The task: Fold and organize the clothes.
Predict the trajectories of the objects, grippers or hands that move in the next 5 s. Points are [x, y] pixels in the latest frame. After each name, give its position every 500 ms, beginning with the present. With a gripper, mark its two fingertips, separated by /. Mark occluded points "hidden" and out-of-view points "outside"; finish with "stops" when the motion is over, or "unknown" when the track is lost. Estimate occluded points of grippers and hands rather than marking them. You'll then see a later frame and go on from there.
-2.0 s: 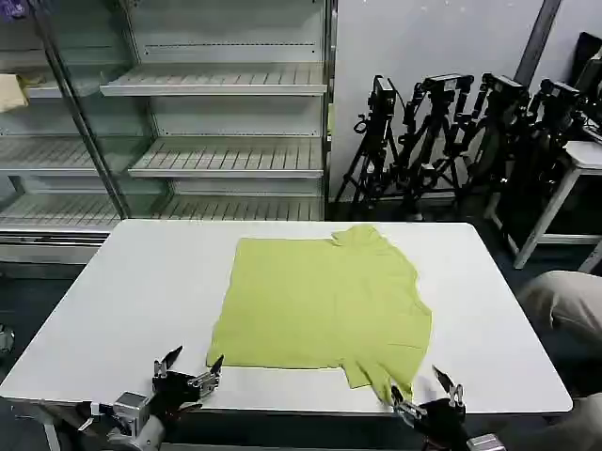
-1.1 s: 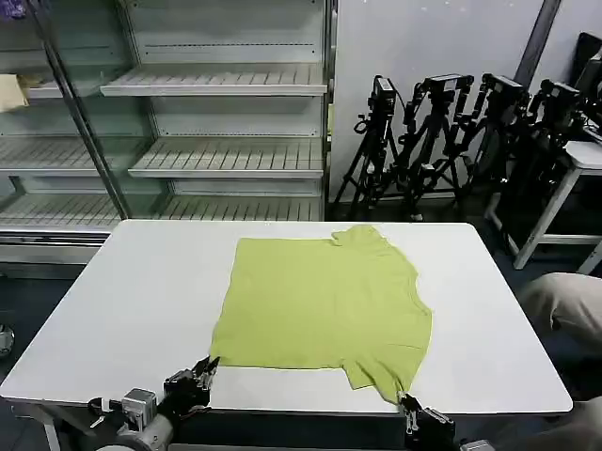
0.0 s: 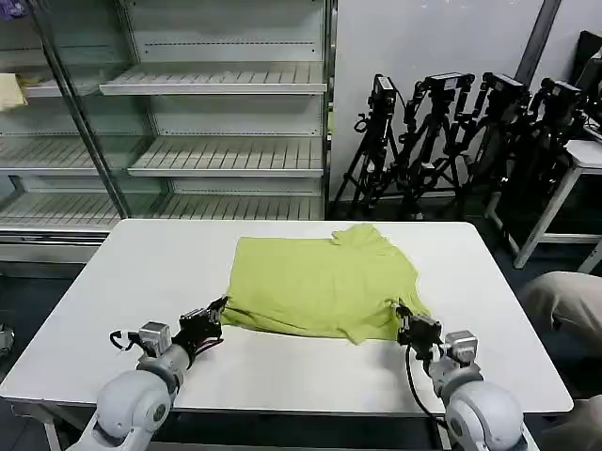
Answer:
lime green T-shirt: [325, 286] [325, 280] [325, 280] [325, 280] [324, 282] [324, 284] [319, 302] [313, 324] stops
robot's left gripper: [226, 296]/[227, 296] [216, 283]/[245, 287] [207, 287]/[237, 291] [227, 306]/[228, 306] [232, 314]/[232, 314] [228, 318]/[228, 318] [214, 339]/[214, 339] [181, 362]/[214, 371] [170, 331]/[205, 340] [191, 283]/[222, 290] [202, 267]/[229, 273]
robot's right gripper: [393, 295]/[393, 295] [378, 284]/[408, 279] [389, 291]/[420, 285] [415, 314]/[415, 314] [414, 319]/[414, 319] [412, 325]/[412, 325] [410, 346]/[410, 346] [394, 383]/[430, 371] [413, 347]/[451, 335] [393, 275]/[425, 269] [359, 245]/[387, 242]

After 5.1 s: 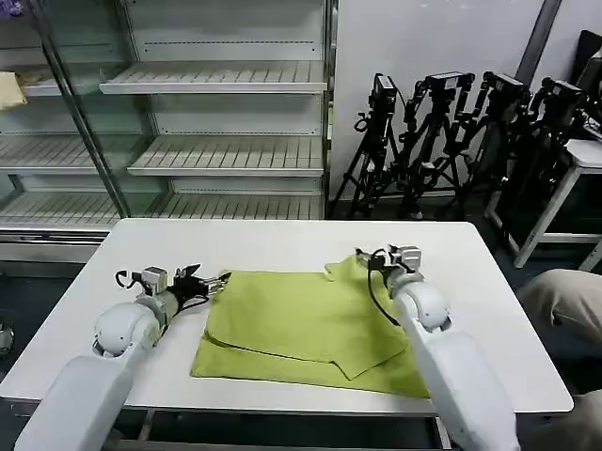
lime green T-shirt: [311, 329] [311, 328] [310, 326] [307, 324] [307, 325] [307, 335] [307, 341] [309, 341] [309, 341] [309, 341] [292, 339]
robot's left gripper: [204, 266]/[230, 272] [219, 270]/[219, 270] [223, 272]/[223, 272] [220, 265]/[220, 265] [217, 275]/[217, 275] [212, 292]/[213, 292] [212, 307]/[212, 307] [198, 302]/[228, 311] [214, 321]/[214, 321] stops
robot's right gripper: [355, 243]/[383, 241] [360, 248]/[360, 248] [357, 250]/[357, 250] [358, 244]/[358, 244] [372, 252]/[372, 252] [379, 276]/[379, 276] [384, 292]/[384, 292] [372, 300]/[404, 294] [378, 305]/[411, 298] [383, 308]/[417, 301] [383, 306]/[418, 299]

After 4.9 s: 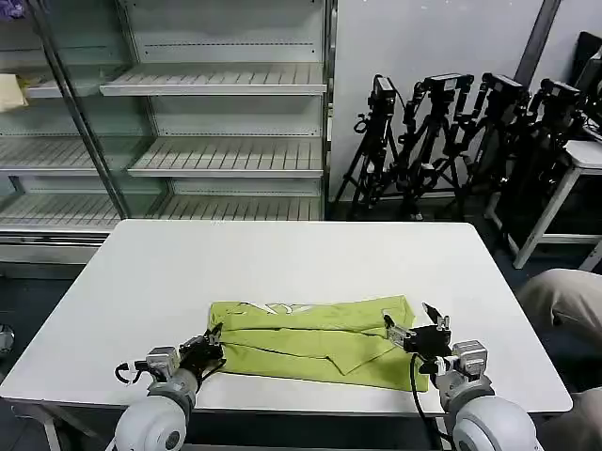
lime green T-shirt: [309, 341] [228, 332] [224, 326] [247, 331] [253, 332] [253, 333] [254, 333] [254, 333] [234, 329] [182, 320] [153, 315]
robot's left gripper: [220, 328]/[221, 328] [134, 302]/[134, 302] [162, 271]/[162, 271] [255, 298]/[255, 298] [260, 289]/[294, 300] [210, 289]/[245, 295] [212, 316]/[213, 316] [211, 320]/[212, 320] [210, 310]/[210, 310] [108, 280]/[108, 280] [167, 268]/[167, 268]
robot's right gripper: [382, 306]/[416, 299] [386, 301]/[420, 294] [391, 300]/[426, 293] [397, 301]/[431, 295] [395, 300]/[430, 293] [393, 299]/[428, 293] [395, 298]/[429, 292] [395, 298]/[430, 292] [394, 297]/[428, 290] [390, 294]/[424, 287] [398, 293]/[433, 286]

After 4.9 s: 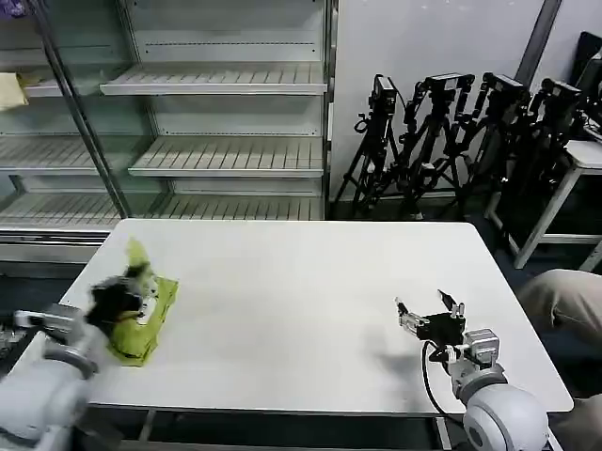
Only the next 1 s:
lime green T-shirt: [141, 313] [200, 323] [258, 333]
robot's left gripper: [132, 263]/[132, 263] [273, 301]/[273, 301] [302, 290]/[337, 303]
robot's right gripper: [396, 294]/[430, 287] [406, 287]/[442, 280] [401, 266]/[437, 259]

